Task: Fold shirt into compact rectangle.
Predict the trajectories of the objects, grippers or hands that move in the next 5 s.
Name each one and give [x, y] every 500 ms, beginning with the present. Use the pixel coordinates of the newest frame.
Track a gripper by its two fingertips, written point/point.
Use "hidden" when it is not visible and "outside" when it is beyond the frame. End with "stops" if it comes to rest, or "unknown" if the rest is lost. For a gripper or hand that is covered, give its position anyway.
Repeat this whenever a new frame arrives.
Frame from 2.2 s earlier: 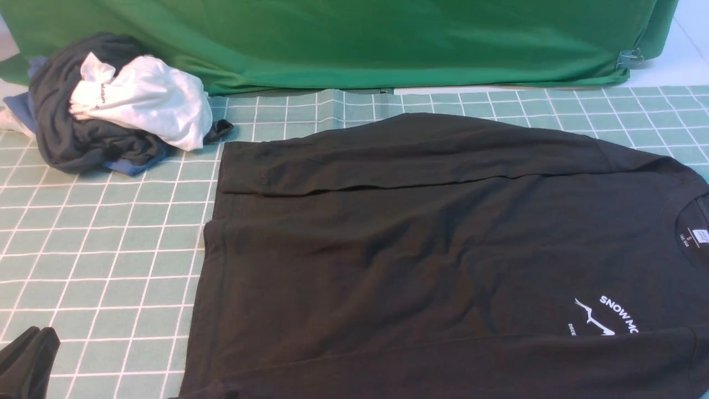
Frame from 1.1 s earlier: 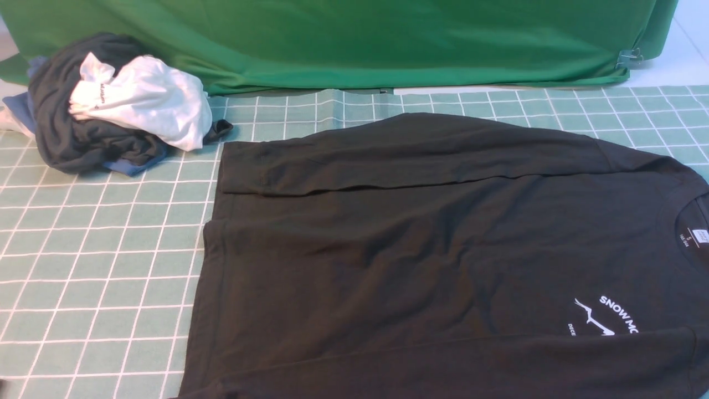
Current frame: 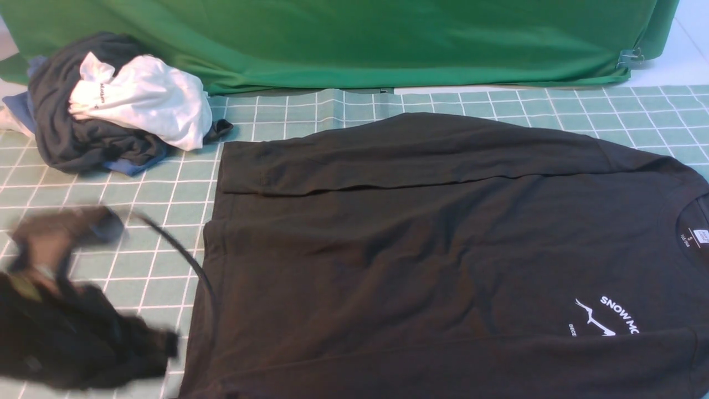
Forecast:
robot's left gripper: [156, 355]/[156, 355] [169, 389]/[181, 396] [194, 387]/outside outside [196, 385]/[199, 388] outside outside [198, 368]/[199, 369] outside [172, 379]/outside [185, 390]/[194, 397]

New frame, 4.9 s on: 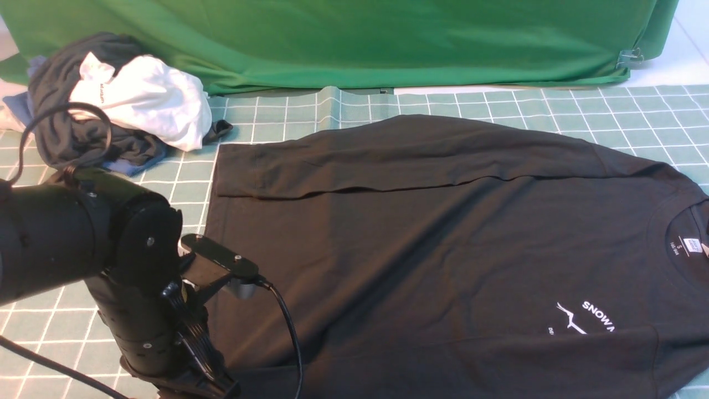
robot's left gripper: [181, 387]/outside [183, 391]/[184, 392] [206, 266]/[207, 267] [221, 197]/[222, 198] [222, 195]/[227, 199] [200, 144]/[239, 155] [240, 169]/[241, 169] [185, 259]/[186, 259] [167, 268]/[168, 268] stops
robot's right gripper: outside outside outside outside outside outside outside [566, 373]/[603, 348] outside/[584, 372] [569, 398]/[571, 395] outside

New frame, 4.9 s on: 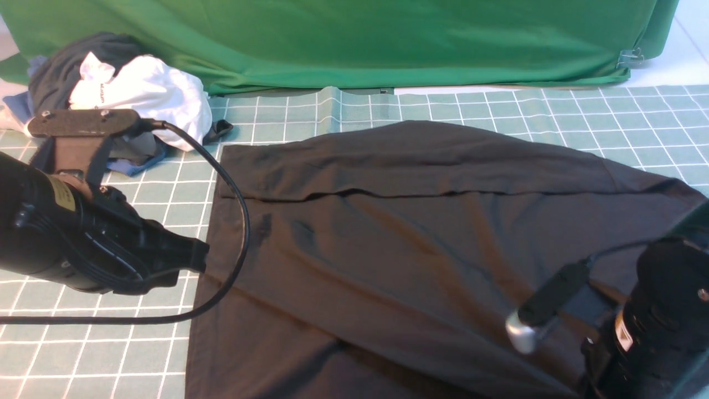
black long-sleeve shirt: [446, 276] [453, 284] [453, 284] [453, 284] [453, 284] [453, 284] [452, 286] [452, 289] stops
robot's left gripper: [166, 270]/[167, 270] [159, 265]/[160, 265] [182, 184]/[185, 184] [215, 180]/[246, 177] [233, 193]/[258, 190] [239, 192]/[257, 191] [243, 175]/[243, 175] [234, 156]/[235, 156] [218, 328]/[218, 328] [215, 382]/[220, 382] outside
robot's right gripper: outside outside [620, 381]/[626, 377] [631, 356]/[633, 355] [627, 345]/[628, 344] [625, 343]/[627, 341] [625, 342]/[627, 340] [680, 240]/[686, 236] outside outside outside

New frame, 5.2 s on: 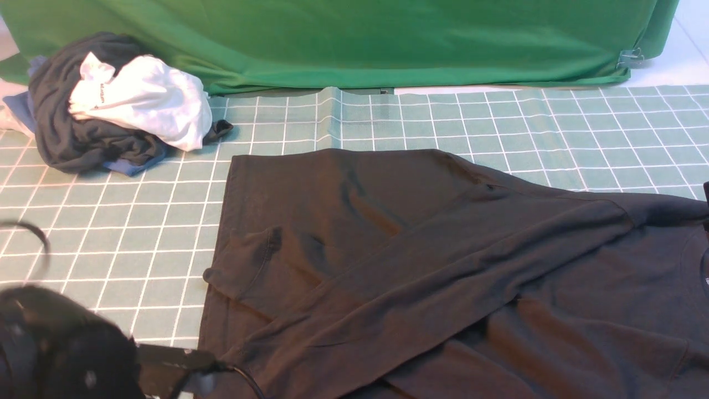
black long-sleeve shirt: [451, 294] [451, 294] [449, 294] [436, 297] [436, 297] [435, 290] [434, 273] [433, 241] [432, 224] [432, 219] [432, 218]
robot's left gripper: outside outside outside outside outside outside [156, 266]/[157, 266] [212, 151]/[212, 151] [213, 129]/[214, 128] [171, 121]/[197, 116] [353, 132]/[353, 132]
robot's right gripper: outside outside outside outside outside outside [588, 306]/[589, 302] [569, 202]/[571, 199] [520, 164]/[521, 162] [500, 148]/[519, 127] [590, 99]/[591, 98]

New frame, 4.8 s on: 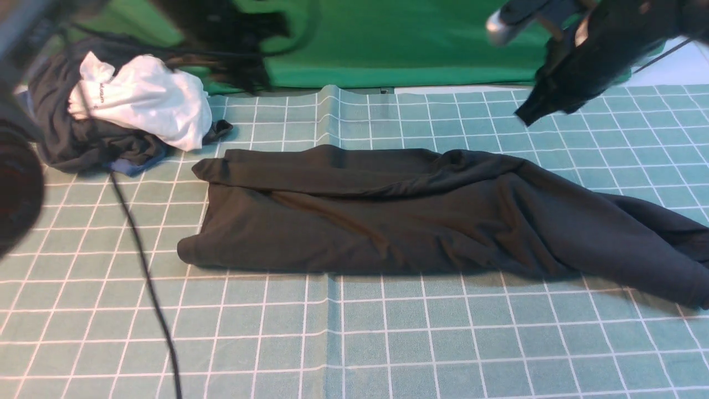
robot's left gripper: [259, 90]/[269, 87] [388, 204]/[388, 204] [373, 164]/[373, 164] [341, 78]/[341, 78] [294, 198]/[295, 198] [292, 230]/[293, 230] [292, 230]/[293, 230] [290, 235]/[290, 235] [222, 181]/[222, 181] [192, 226]/[217, 226] [195, 262]/[234, 261]
robot's right gripper: [545, 108]/[550, 103] [605, 105]/[606, 104] [579, 130]/[581, 129] [630, 186]/[632, 185] [677, 234]/outside [670, 269]/[682, 269] outside outside outside [696, 128]/[704, 126] [666, 134]/[677, 132]

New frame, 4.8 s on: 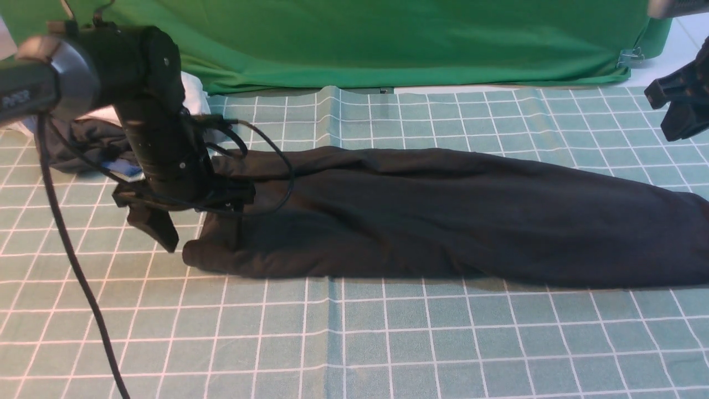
black long-sleeve shirt: [440, 218] [421, 231] [402, 243] [393, 249] stops
robot's left gripper: [180, 245]/[234, 245] [210, 245]/[213, 245] [149, 286]/[153, 287] [77, 259]/[132, 268] [215, 228]/[217, 227] [215, 197]/[215, 197] [245, 191]/[245, 191] [337, 201]/[337, 201] [362, 190]/[362, 190] [340, 124]/[340, 124] [257, 213]/[258, 214]
robot's right gripper: [670, 134]/[679, 132] [668, 142]/[679, 140] [674, 171]/[686, 168] [663, 168]/[676, 166] [659, 161]/[672, 159] [658, 162]/[672, 159] [597, 163]/[608, 161] [504, 169]/[505, 168] [528, 162]/[530, 161] [634, 146]/[638, 144] outside

